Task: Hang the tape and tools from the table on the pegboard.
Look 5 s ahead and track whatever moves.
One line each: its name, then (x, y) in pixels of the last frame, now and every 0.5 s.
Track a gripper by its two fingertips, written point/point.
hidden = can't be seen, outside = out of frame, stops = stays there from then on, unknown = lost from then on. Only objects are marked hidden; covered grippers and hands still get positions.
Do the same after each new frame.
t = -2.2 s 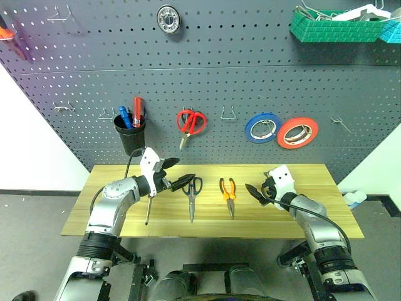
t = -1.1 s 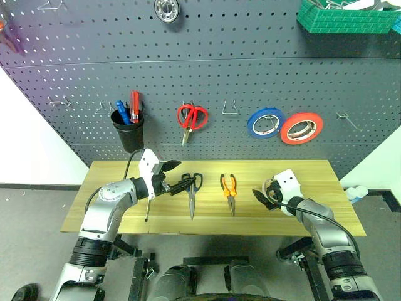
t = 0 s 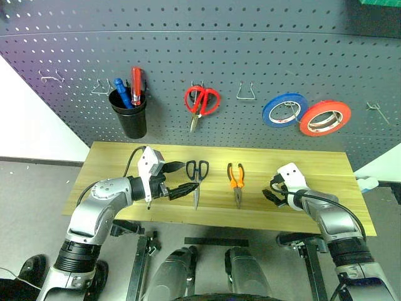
white tape roll: (285, 186) (285, 186) (285, 186) (287, 183) (301, 175) (315, 167) (329, 155) (339, 143) (349, 131) (345, 132) (351, 131)
orange and black pliers: (237, 184) (237, 184) (237, 184) (237, 184) (236, 186) (234, 189) (232, 191) stops
blue-handled scissors: (197, 181) (197, 181) (197, 180) (197, 180) (197, 183) (196, 186) (194, 189) stops
orange and black screwdriver: (154, 182) (153, 182) (153, 181) (153, 181) (153, 184) (153, 188) (152, 191) (151, 193) (150, 194) (150, 194) (151, 191)
left gripper: (185, 164)/(199, 184) (185, 166)/(198, 185) (184, 167)/(198, 186) (180, 167)/(194, 187) (181, 161)/(193, 184) (182, 155)/(192, 181) (185, 152)/(193, 179) (187, 154)/(196, 181) (189, 156)/(199, 183) (186, 157)/(196, 183) (173, 155)/(185, 178)
right gripper: (263, 191)/(279, 181) (268, 191)/(279, 183) (272, 191)/(278, 185) (275, 187)/(279, 183) (289, 177)/(294, 174) (302, 166)/(308, 164) (316, 152)/(321, 151) (325, 141)/(331, 140) (334, 129)/(340, 128) (321, 131)/(334, 129) (289, 143)/(305, 140)

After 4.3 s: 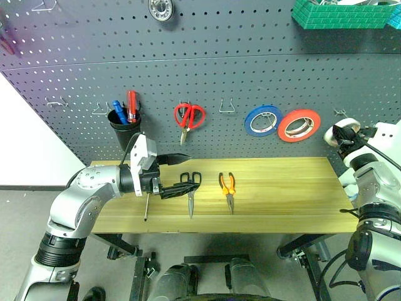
white tape roll: (342, 132) (349, 131) (355, 130) (367, 130) (365, 127) (366, 128) (372, 128) (377, 127) (377, 127) (378, 126) (381, 126)
orange and black pliers: (229, 192) (231, 191) (233, 190) (235, 189) (234, 187) (235, 187) (236, 186) stops
blue-handled scissors: (190, 192) (192, 190) (194, 189) (197, 186) (195, 184) (196, 184) (197, 183) (198, 182) stops
orange and black screwdriver: (149, 195) (151, 192) (152, 190) (154, 186) (152, 186) (152, 185) (153, 183) (154, 182) stops
left gripper: (191, 157)/(200, 184) (178, 156)/(190, 180) (165, 154)/(179, 175) (155, 156)/(171, 174) (156, 157)/(172, 176) (156, 158)/(171, 179) (154, 159)/(169, 181) (151, 161)/(167, 182) stops
right gripper: (333, 126)/(346, 125) (302, 138)/(317, 135) (270, 150)/(288, 146) (243, 163)/(261, 158) (237, 174)/(256, 168) (227, 171)/(246, 170) (225, 175)/(246, 174) (224, 180)/(246, 178) (225, 182)/(245, 181) (228, 183)/(244, 182) (233, 184)/(241, 183)

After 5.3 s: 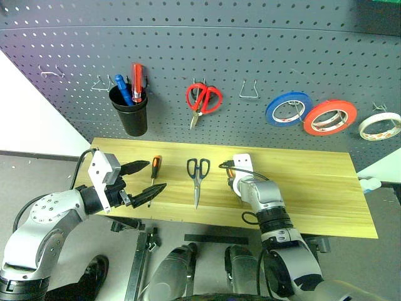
white tape roll: (381, 126) (382, 126) (380, 126) (368, 130) (350, 130) (341, 129) (339, 129) (341, 129) (343, 129) (349, 131) (349, 132)
orange and black pliers: (237, 182) (240, 178) (249, 153) (257, 109) (248, 83) (241, 72) (235, 73) (234, 77) (232, 85) (228, 93) (229, 95)
blue-handled scissors: (198, 180) (198, 180) (197, 180) (196, 185) (192, 189) stops
orange and black screwdriver: (154, 180) (154, 180) (153, 181) (152, 186) (149, 191) stops
left gripper: (150, 162)/(167, 184) (149, 157)/(166, 177) (152, 149)/(168, 169) (155, 142)/(171, 162) (158, 138)/(174, 158) (158, 139)/(174, 159) (158, 145)/(175, 165) (157, 151)/(175, 171) stops
right gripper: (233, 183)/(241, 182) (234, 177)/(244, 175) (241, 153)/(252, 150) (248, 111)/(261, 108) (238, 85)/(252, 82) (231, 73)/(245, 71) (225, 72)/(240, 71) (224, 75)/(238, 74) (223, 84)/(237, 83) (220, 94)/(234, 93) (221, 91)/(240, 87)

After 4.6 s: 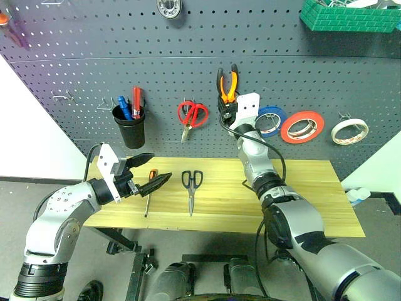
white tape roll: (350, 132) (349, 132) (348, 132) (350, 133) (355, 133) (362, 134) (365, 130) (367, 124) stops
orange and black pliers: (227, 94) (230, 96) (232, 98) (236, 100) (239, 99) (243, 96) (245, 91) (244, 85) stops
blue-handled scissors: (192, 190) (192, 190) (193, 190) (194, 190) (196, 189) (196, 187) (195, 184) (194, 180) (193, 180) (192, 178) (191, 174)
orange and black screwdriver: (150, 192) (150, 192) (151, 191) (152, 191) (153, 189) (154, 187) (152, 184) (150, 181) stops
left gripper: (155, 154)/(172, 174) (157, 153)/(174, 173) (158, 152)/(175, 172) (159, 152)/(177, 171) (167, 156)/(184, 172) (180, 181)/(199, 186) (183, 183)/(203, 186) (183, 185)/(199, 187) (187, 185)/(197, 187) (190, 184)/(193, 185) (188, 180)/(192, 180)
right gripper: (219, 96)/(234, 95) (222, 90)/(242, 86) (224, 83)/(250, 76) (232, 76)/(261, 68) (245, 157)/(261, 138) (249, 172)/(257, 151) (245, 179)/(253, 158) (245, 178)/(253, 157) (244, 175)/(254, 155) stops

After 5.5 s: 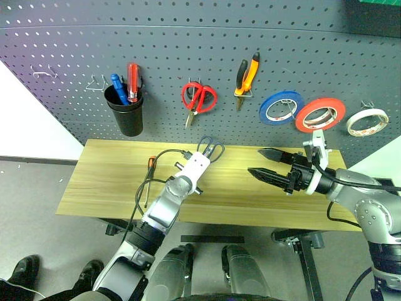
blue-handled scissors: (204, 159) (194, 162) (192, 145) (191, 127) (189, 110) (185, 107) (189, 107) (194, 110) stops
left gripper: (198, 164)/(202, 166) (186, 166)/(189, 169) (183, 151)/(187, 153) (179, 135)/(184, 138) (175, 120)/(180, 124) (174, 116)/(179, 119) (177, 116)/(182, 119) (183, 120)/(188, 123) (181, 118)/(194, 128) (172, 129)/(192, 143) (133, 161)/(164, 167)
right gripper: (247, 169)/(258, 150) (259, 172)/(265, 152) (279, 178)/(283, 156) (299, 184)/(301, 161) (319, 188)/(317, 162) (314, 196)/(311, 166) (313, 193)/(311, 164) (312, 193)/(310, 164) (310, 193)/(309, 164) (305, 195)/(304, 165) (294, 199)/(291, 166)

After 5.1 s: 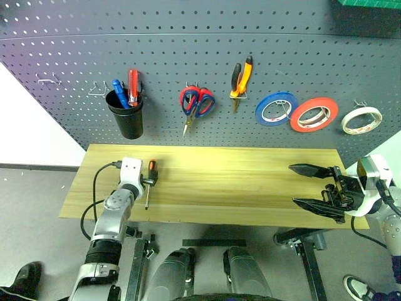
orange and black screwdriver: (150, 183) (150, 182) (150, 182) (149, 182) (159, 172) (169, 160) (173, 107) (157, 62) (130, 47) (114, 42) (110, 47)
left gripper: (124, 168)/(157, 172) (127, 174)/(153, 176) (136, 177)/(152, 179) (145, 181)/(152, 182) (156, 170)/(161, 172) (168, 157)/(172, 162) (170, 105)/(176, 111) (152, 60)/(162, 66) (125, 50)/(137, 55) (109, 43)/(122, 46) (104, 48)/(116, 50)
right gripper: (292, 199)/(288, 166) (290, 199)/(287, 166) (290, 198)/(287, 166) (289, 198)/(287, 166) (291, 196)/(288, 165) (293, 196)/(290, 164) (294, 193)/(290, 162) (293, 188)/(290, 159) (291, 187)/(287, 159) (294, 190)/(287, 159) (305, 174)/(297, 143)

